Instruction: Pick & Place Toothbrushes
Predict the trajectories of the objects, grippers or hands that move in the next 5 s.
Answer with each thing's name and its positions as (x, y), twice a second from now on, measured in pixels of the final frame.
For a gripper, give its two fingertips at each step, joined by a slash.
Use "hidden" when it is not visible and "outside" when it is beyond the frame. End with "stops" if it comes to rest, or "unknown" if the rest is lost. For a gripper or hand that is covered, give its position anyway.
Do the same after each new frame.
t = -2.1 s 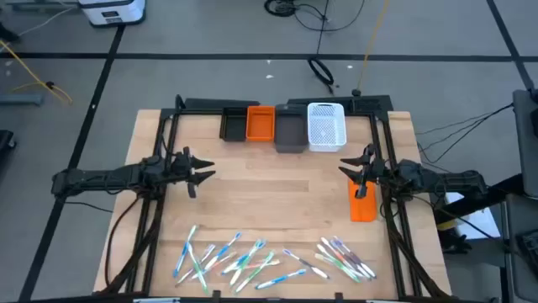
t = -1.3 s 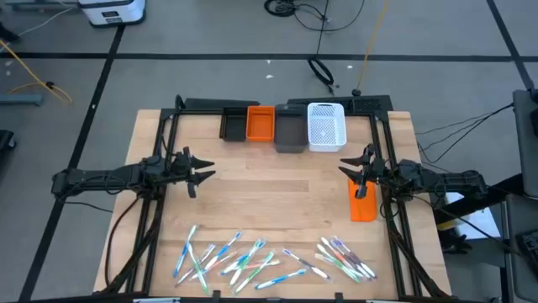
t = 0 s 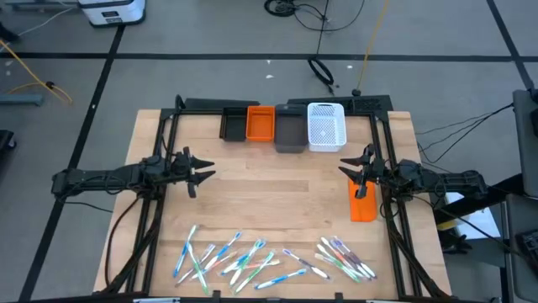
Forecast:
purple and white toothbrush: (356, 258) (356, 258) (356, 258) (356, 258) (356, 258) (356, 258) (356, 258) (356, 258) (356, 258) (357, 256) (344, 241)
robot's right gripper: (336, 171)/(337, 164) (340, 166)/(341, 160) (345, 161)/(345, 155) (341, 176)/(339, 171) (325, 214)/(324, 208) (333, 242)/(335, 237) (341, 245)/(343, 240) (342, 243)/(345, 239) (340, 244)/(342, 240) (341, 243)/(342, 241) (337, 235)/(337, 235)

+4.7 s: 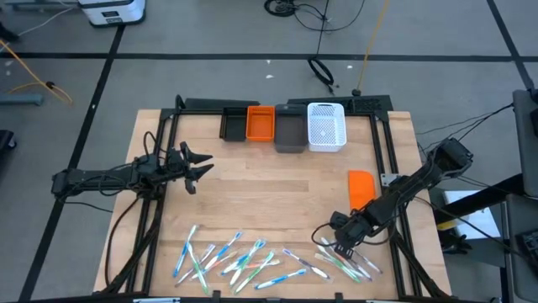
purple and white toothbrush: (358, 255) (335, 232) (312, 209) (294, 188) (283, 175) (283, 173) stops
robot's left gripper: (213, 158)/(215, 166) (213, 157)/(214, 165) (212, 156)/(212, 163) (222, 158)/(222, 165) (254, 159)/(255, 167) (282, 169)/(282, 177) (284, 167)/(284, 176) (291, 167)/(291, 176) (291, 170)/(291, 176) (291, 172)/(291, 173) (291, 170)/(291, 170)
robot's right gripper: (342, 242)/(342, 241) (330, 225)/(330, 224) (296, 192)/(296, 192) (284, 166)/(284, 166) (282, 159)/(282, 159) (282, 159)/(282, 158) (282, 159)/(282, 159) (282, 159)/(282, 159) (282, 160)/(282, 159) (281, 161)/(282, 159) (281, 170)/(282, 159)

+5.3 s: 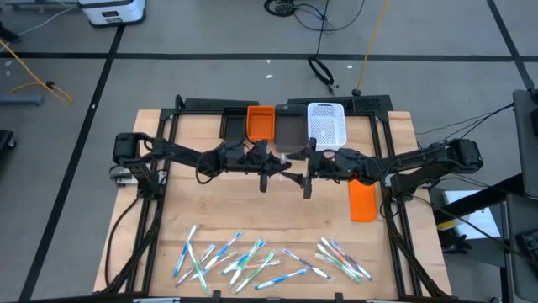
purple and white toothbrush: (282, 167) (276, 150) (264, 125) (254, 113) (253, 113) (254, 116) (261, 117) (266, 117) stops
robot's left gripper: (290, 166)/(290, 166) (284, 149)/(284, 149) (270, 120)/(270, 121) (258, 106)/(258, 107) (259, 108)/(259, 108) (261, 113)/(261, 113) (259, 114)/(260, 115) (257, 112)/(262, 116) (254, 128)/(258, 133) (237, 163)/(240, 169) (215, 192)/(219, 198)

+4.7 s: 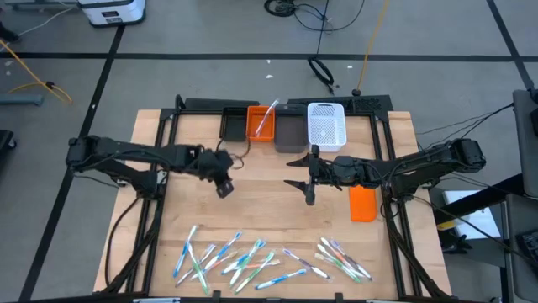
blue and white toothbrush: (184, 251) (184, 251) (184, 251) (184, 252) (184, 251) (187, 245) (197, 228) (224, 199) (258, 185) (271, 183) (273, 180)
robot's left gripper: (227, 174)/(231, 180) (208, 204)/(213, 209) (190, 226)/(196, 231) (187, 232)/(194, 236) (187, 235)/(193, 239) (194, 234)/(194, 235) (209, 216)/(209, 216) (243, 193)/(243, 193) (263, 177)/(263, 178) (275, 178)/(275, 178) (277, 174)/(277, 174)
robot's right gripper: (284, 180)/(287, 165) (284, 180)/(287, 165) (284, 180)/(287, 165) (284, 180)/(287, 165) (284, 180)/(287, 165) (284, 180)/(287, 165) (284, 180)/(287, 165) (284, 180)/(287, 165) (279, 176)/(282, 161) (272, 174)/(275, 161) (271, 175)/(273, 165)

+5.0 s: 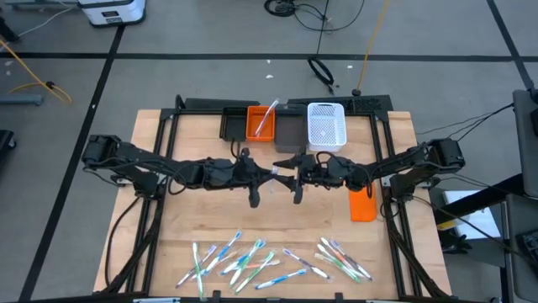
blue and white toothbrush: (273, 180) (273, 179) (273, 179) (273, 179) (273, 178) (278, 160) (285, 133) (287, 121) (285, 123) stops
robot's left gripper: (277, 174)/(277, 174) (276, 174)/(276, 174) (276, 173)/(277, 175) (274, 173)/(275, 176) (272, 167)/(276, 182) (265, 169)/(270, 187) stops
robot's right gripper: (271, 175)/(273, 165) (272, 172)/(272, 172) (272, 172)/(272, 172) (272, 171)/(272, 171) (272, 171)/(272, 171) (277, 155)/(277, 155) (289, 119)/(289, 119) (291, 107)/(291, 107) (287, 111)/(287, 111) (286, 114)/(287, 113) (284, 116)/(289, 113)

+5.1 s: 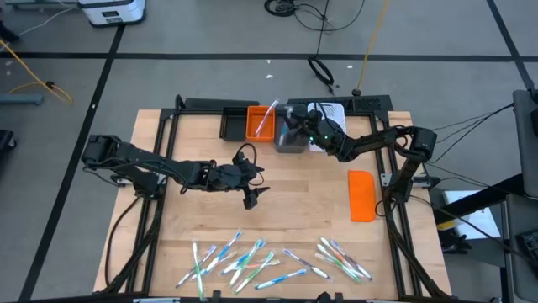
purple and white toothbrush: (351, 261) (351, 261) (351, 261) (351, 261) (351, 261) (351, 261) (351, 261) (351, 261) (343, 249) (335, 236) (327, 224)
robot's right gripper: (284, 117)/(290, 113) (284, 118)/(292, 112) (278, 140)/(283, 133) (284, 195)/(285, 185) (306, 228)/(307, 218) (323, 245)/(326, 237) (334, 252)/(337, 244) (336, 248)/(340, 241) (337, 245)/(337, 245) (334, 241)/(334, 241) (316, 208)/(316, 208)

